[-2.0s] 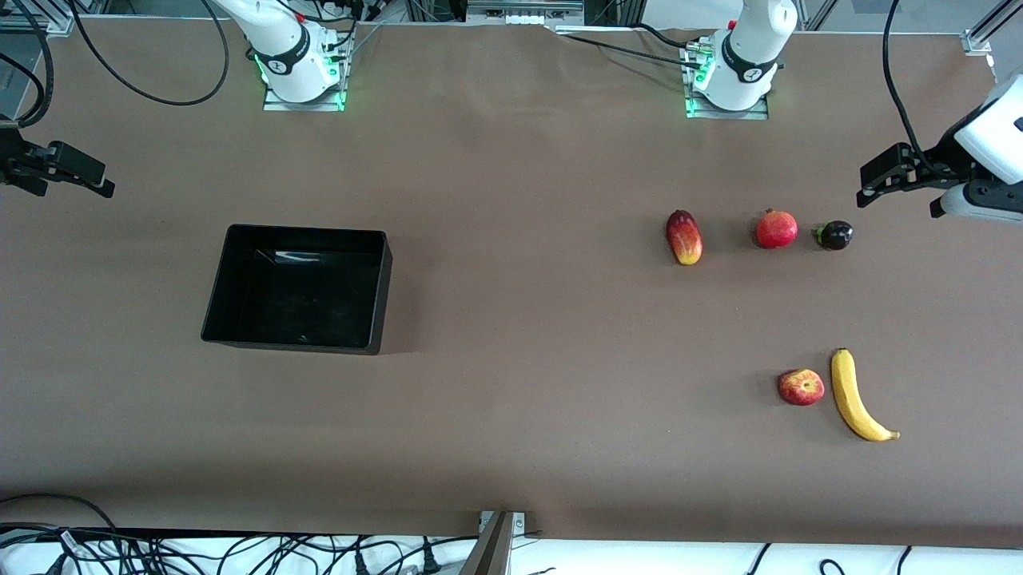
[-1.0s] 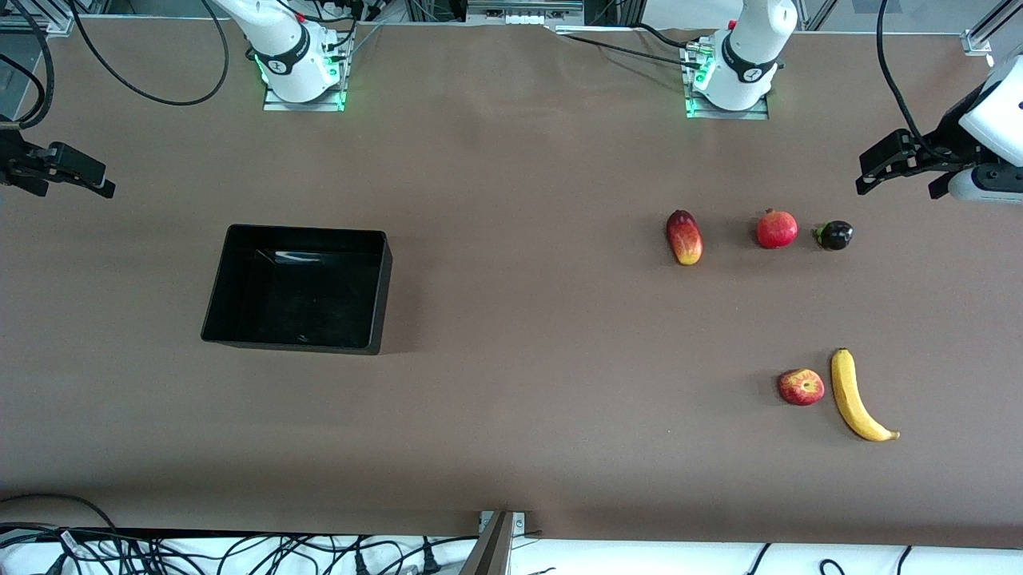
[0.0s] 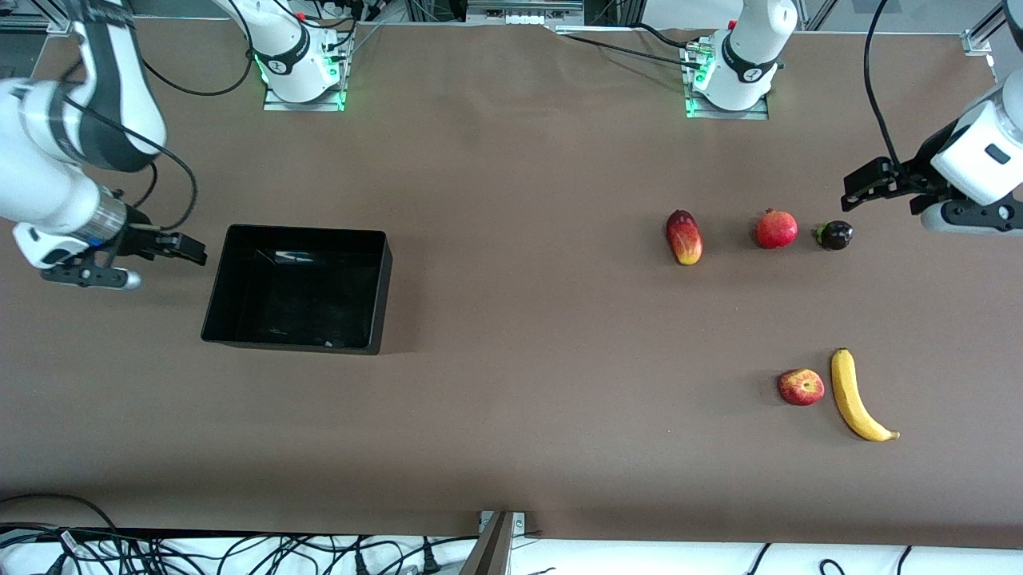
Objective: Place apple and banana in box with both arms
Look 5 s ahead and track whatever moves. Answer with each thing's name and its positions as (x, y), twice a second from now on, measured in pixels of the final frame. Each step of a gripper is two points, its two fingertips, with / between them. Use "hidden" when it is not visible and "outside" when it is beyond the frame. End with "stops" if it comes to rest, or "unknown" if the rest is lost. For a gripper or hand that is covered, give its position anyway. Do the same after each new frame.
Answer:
black box: (297, 289) (297, 289) (297, 289) (306, 297) (348, 309) (447, 312) (556, 303) (586, 299) stops
red-yellow apple: (801, 387) (801, 387) (801, 387) (801, 387) (801, 387) (801, 387) (800, 387) (797, 388) (793, 387) (752, 351) (718, 323)
robot's left gripper: (844, 207)/(907, 210) (839, 219)/(901, 222) (819, 277)/(877, 279) (797, 347)/(849, 347) (794, 385)/(844, 388) (798, 397)/(846, 403) (784, 401)/(829, 407) (781, 398)/(813, 402) (774, 401)/(804, 400) (750, 368)/(783, 366) (642, 322)/(675, 317)
robot's right gripper: (153, 255)/(200, 260) (192, 268)/(235, 273) (207, 275)/(239, 278) (227, 279)/(229, 279) (268, 297)/(270, 298) (371, 298)/(373, 298) (475, 294)/(477, 294) (505, 290)/(508, 290) (488, 293)/(512, 293) (418, 279)/(469, 285) (214, 273)/(274, 277)

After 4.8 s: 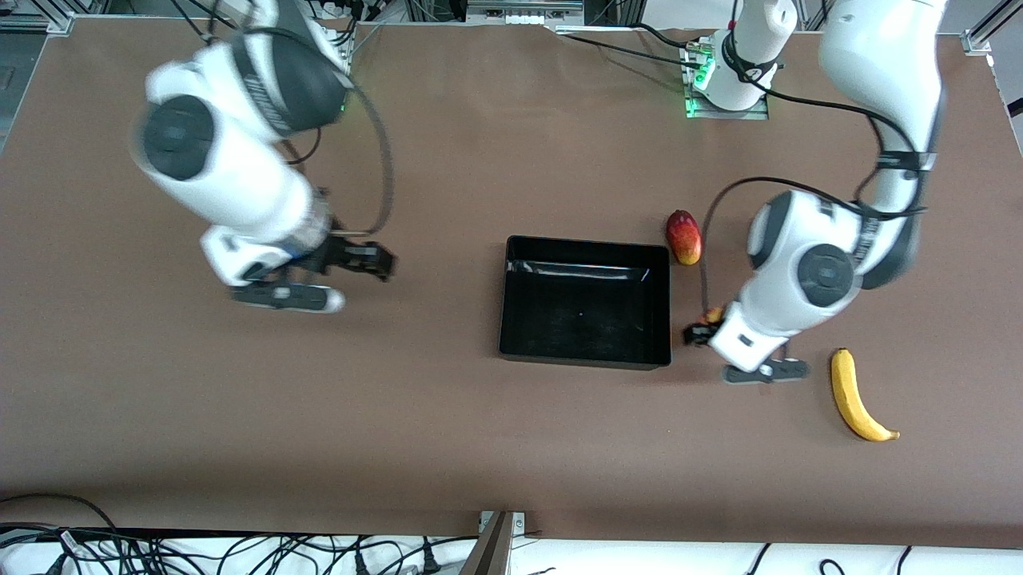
red-yellow apple: (718, 323) hidden hidden hidden hidden hidden (571, 267) stops
robot's left gripper: (696, 343)/(729, 340) (608, 303)/(640, 299) (567, 287)/(596, 283) (558, 277)/(586, 274) (554, 279)/(587, 275) (562, 285)/(604, 277) (669, 325)/(716, 314) (803, 361)/(855, 359) (826, 380)/(875, 387) (822, 390)/(868, 399) (834, 395)/(850, 398)
robot's right gripper: (326, 271)/(381, 277) (122, 270)/(185, 274) (57, 250)/(120, 250) (46, 209)/(112, 206) (50, 203)/(115, 201) (49, 202)/(114, 200) (65, 203)/(130, 199) stops

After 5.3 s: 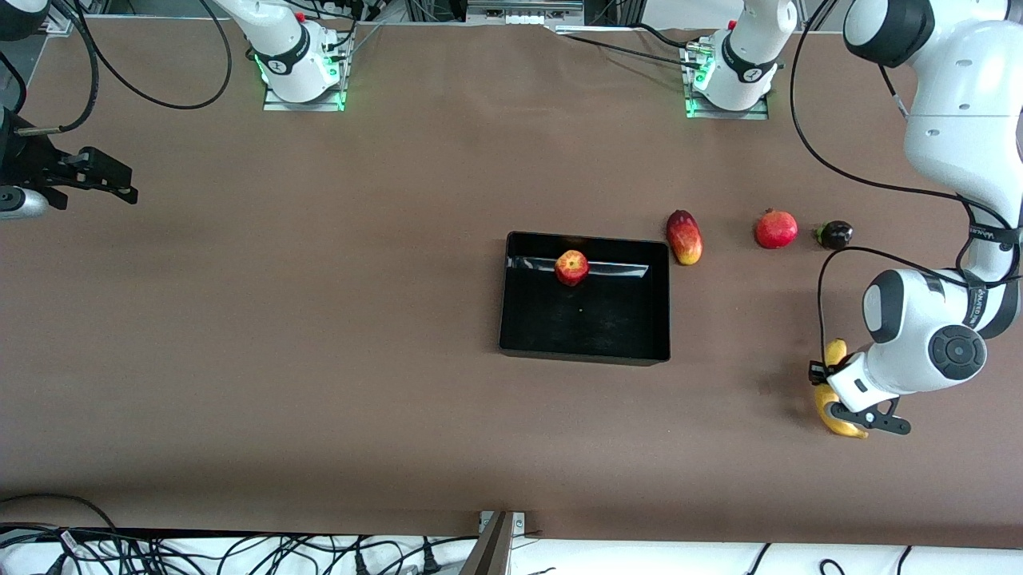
yellow banana: (833, 393) (767, 335) (677, 294) (642, 294) (623, 294) (611, 298) (607, 301) (606, 308) stops
robot's left gripper: (816, 381)/(833, 385) (752, 328)/(770, 331) (659, 290)/(676, 291) (625, 292)/(642, 291) (609, 292)/(626, 291) (595, 298)/(611, 298) (593, 301)/(608, 300) (593, 306)/(608, 306) (593, 307)/(612, 307) (586, 307)/(626, 306) (607, 298)/(652, 294)

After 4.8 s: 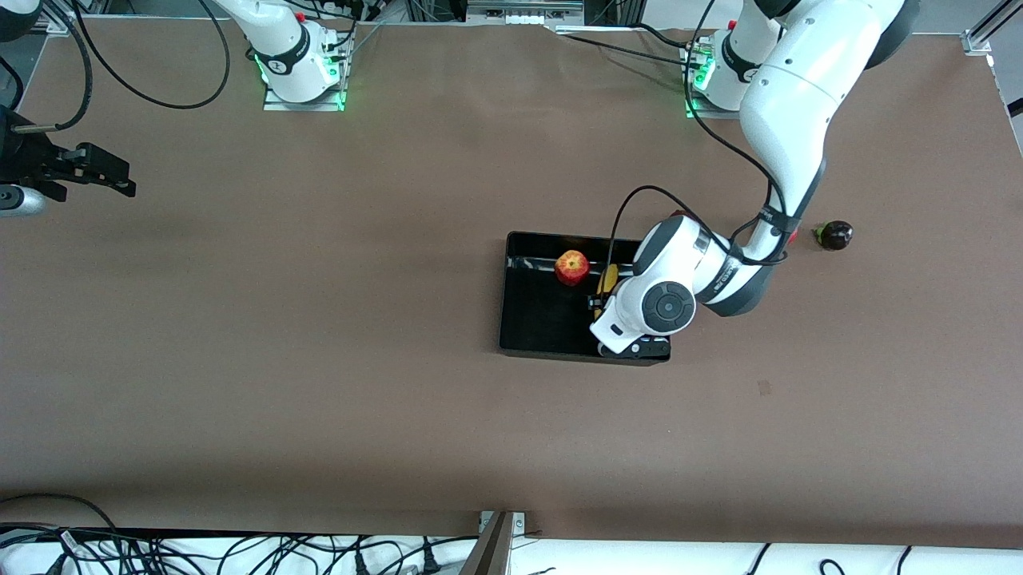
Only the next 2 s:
robot's left gripper: (593, 301)/(635, 299) (640, 296)/(688, 290) (731, 264)/(788, 254) (869, 198)/(932, 188) (891, 158)/(956, 149)

